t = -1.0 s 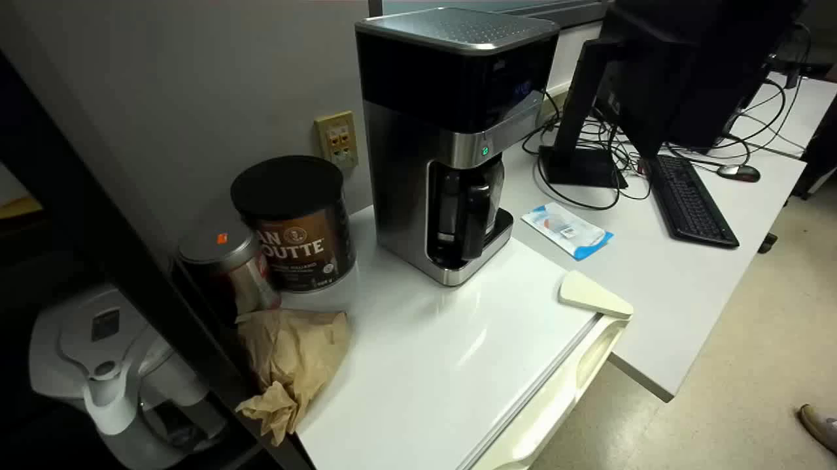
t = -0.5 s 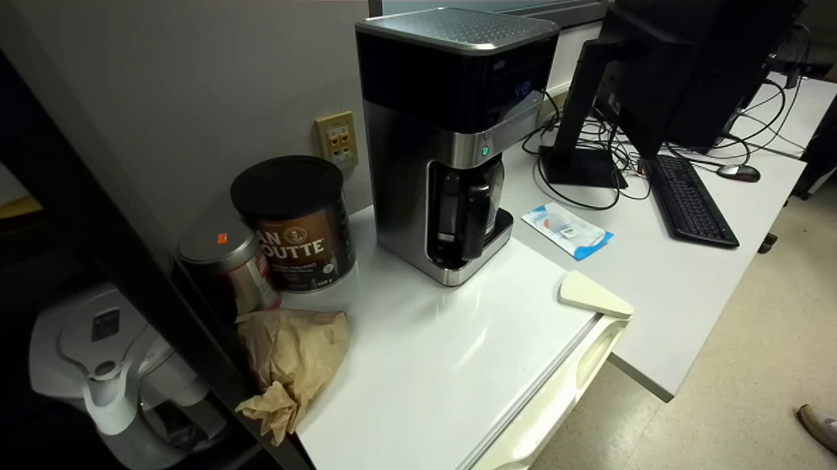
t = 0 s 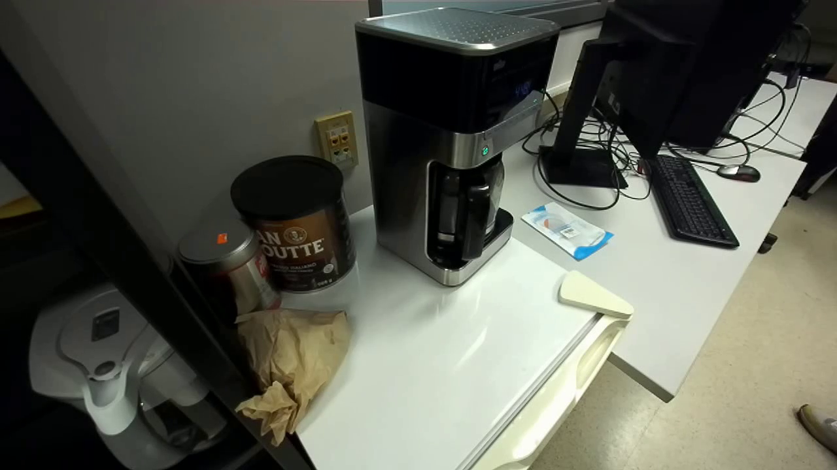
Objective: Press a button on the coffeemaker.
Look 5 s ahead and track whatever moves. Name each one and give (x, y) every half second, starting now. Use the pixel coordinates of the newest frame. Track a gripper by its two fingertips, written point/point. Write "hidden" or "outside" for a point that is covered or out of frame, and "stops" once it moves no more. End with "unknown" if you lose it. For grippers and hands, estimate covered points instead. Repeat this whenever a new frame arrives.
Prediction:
black robot gripper: outside outside outside outside (731, 119)/(726, 115) (684, 106)/(680, 102) (639, 103)/(635, 99) (600, 109)/(596, 106) (562, 116)/(558, 112) (542, 118)/(538, 114) (538, 120)/(534, 116)

